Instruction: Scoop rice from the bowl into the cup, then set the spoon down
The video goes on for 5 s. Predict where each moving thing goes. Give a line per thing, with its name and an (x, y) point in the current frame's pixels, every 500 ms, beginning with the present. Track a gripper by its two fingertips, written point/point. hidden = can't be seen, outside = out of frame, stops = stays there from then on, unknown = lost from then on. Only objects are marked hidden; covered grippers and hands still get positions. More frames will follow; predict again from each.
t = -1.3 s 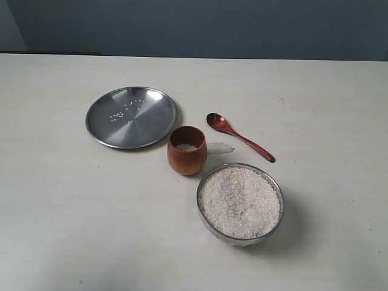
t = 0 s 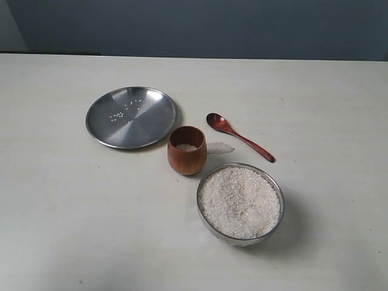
robot's right gripper: outside outside outside outside outside outside outside outside (314, 124)/(314, 124) (271, 126)/(271, 126) (267, 138)/(267, 138)

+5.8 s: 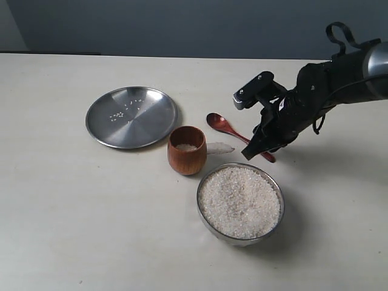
red wooden spoon: (236, 135) (238, 132) (238, 132) (255, 109) (297, 126) (291, 148) (283, 171) (267, 194) (255, 207) stops
robot's right gripper: (255, 150)/(264, 142) (255, 157)/(261, 152) (257, 154)/(263, 149) (280, 133)/(286, 127) (342, 151)/(348, 140) (322, 152)/(329, 140) (331, 203)/(337, 190) (319, 221)/(323, 208) (311, 229)/(315, 216) (306, 237)/(311, 224) (296, 243)/(303, 231)

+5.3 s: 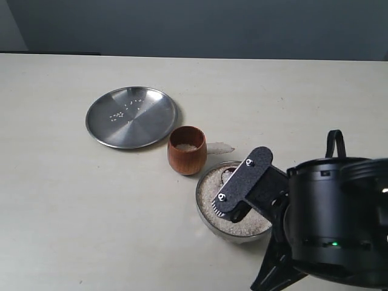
red wooden spoon: (255, 203) (242, 163) (229, 124) (210, 136) (209, 137) (208, 139) (208, 142) stops
robot's right gripper: (296, 243)/(305, 232) (290, 227)/(300, 217) (254, 161)/(264, 152) (249, 155)/(255, 145) (253, 152)/(258, 141) (253, 149)/(257, 138) (250, 150)/(252, 139) (245, 144)/(247, 132) (245, 144)/(246, 133) (246, 150)/(247, 139) (246, 151)/(248, 140)

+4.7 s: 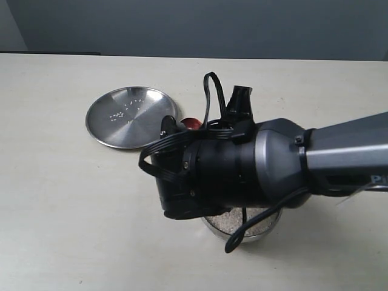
red wooden spoon: (207, 146) (208, 144) (210, 141) (145, 94) (106, 74) (114, 86) (122, 97) (130, 108) (130, 110) (130, 111) (130, 113)
robot's right gripper: (246, 150)/(247, 139) (245, 150)/(248, 138) (246, 149)/(249, 137) (176, 114)/(186, 106) (104, 95)/(114, 93) (113, 113)/(122, 111) (133, 120)/(141, 117) (137, 125)/(146, 122) (132, 117)/(145, 112) (154, 65)/(154, 65) (188, 33)/(188, 33)

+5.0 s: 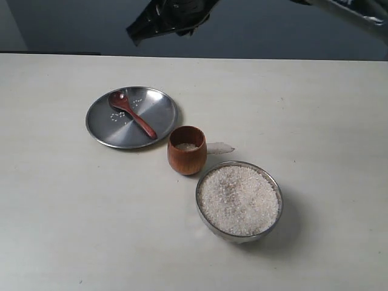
robot's right gripper: (188, 33)/(188, 33) (262, 48)/(262, 48) (361, 119)/(361, 119) (359, 115)/(359, 115) outside outside outside outside outside outside outside

